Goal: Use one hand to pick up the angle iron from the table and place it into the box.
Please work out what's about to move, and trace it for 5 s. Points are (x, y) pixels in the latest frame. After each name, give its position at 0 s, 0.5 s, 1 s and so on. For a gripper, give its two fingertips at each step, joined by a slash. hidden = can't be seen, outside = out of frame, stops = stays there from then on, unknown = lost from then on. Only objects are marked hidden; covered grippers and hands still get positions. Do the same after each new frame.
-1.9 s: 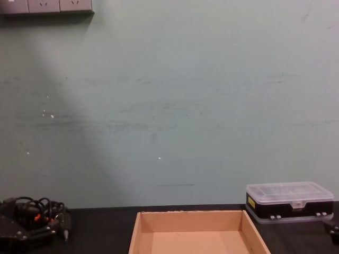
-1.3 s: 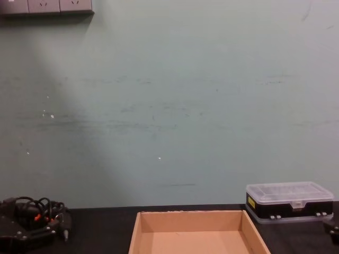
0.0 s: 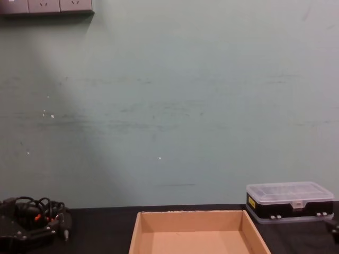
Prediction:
robot's right gripper: (330, 226)/outside (326, 179)/outside (311, 157)/(333, 131) (290, 208)/(295, 173) outside/(290, 224) outside outside outside outside outside outside

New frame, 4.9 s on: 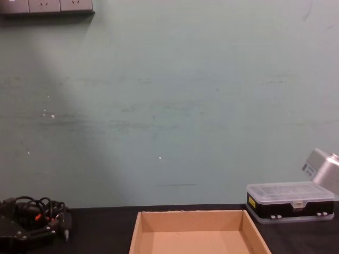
silver angle bracket: hidden hidden hidden hidden (242, 221) (234, 226) (227, 229) (230, 252) (228, 248) stops
robot's right gripper: outside outside outside (251, 246)/(251, 241) (246, 217)/(247, 213) (235, 228)/(236, 224) (233, 228)/(233, 225) (229, 235)/(232, 222) (229, 243)/(237, 214) (232, 228)/(241, 196) (230, 195)/(235, 163)

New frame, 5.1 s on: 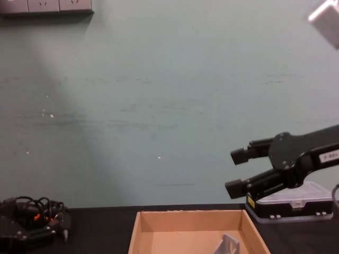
robot's right gripper: (230, 191)/(234, 159) (241, 212)/(235, 172) outside/(216, 246) outside outside outside outside outside outside outside outside

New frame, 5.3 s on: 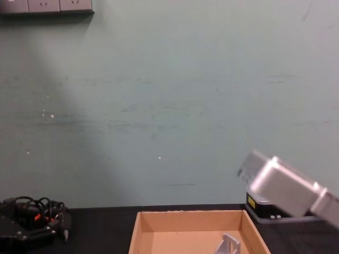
silver angle bracket: hidden (172, 246) (187, 191) (181, 206) (180, 221) (161, 251) stops
robot's right gripper: outside outside (199, 201)/(200, 197) (191, 216)/(192, 213) (195, 224)/(197, 221) (190, 233)/(197, 218) (187, 239)/(201, 210) (192, 216)/(207, 186) (203, 195)/(213, 161) (222, 253)/(221, 209) outside

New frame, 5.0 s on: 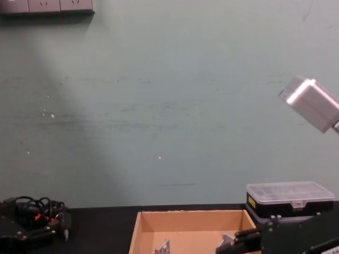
robot's right gripper: outside outside outside outside outside outside outside outside outside (192, 222)/(193, 218) (208, 190)/(210, 188)

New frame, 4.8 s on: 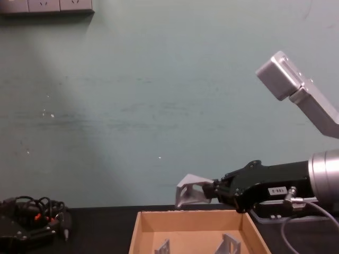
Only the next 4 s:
silver angle bracket: (193, 190) (190, 193) (188, 205) (211, 233) (216, 239) stops
robot's right gripper: (206, 193)/(208, 190) (203, 194)/(205, 192) (200, 206)/(202, 204) (195, 220)/(203, 210) (189, 227)/(208, 204) (190, 197)/(216, 172) (245, 171)/(276, 148) (281, 178)/(314, 155) (278, 177)/(311, 154)

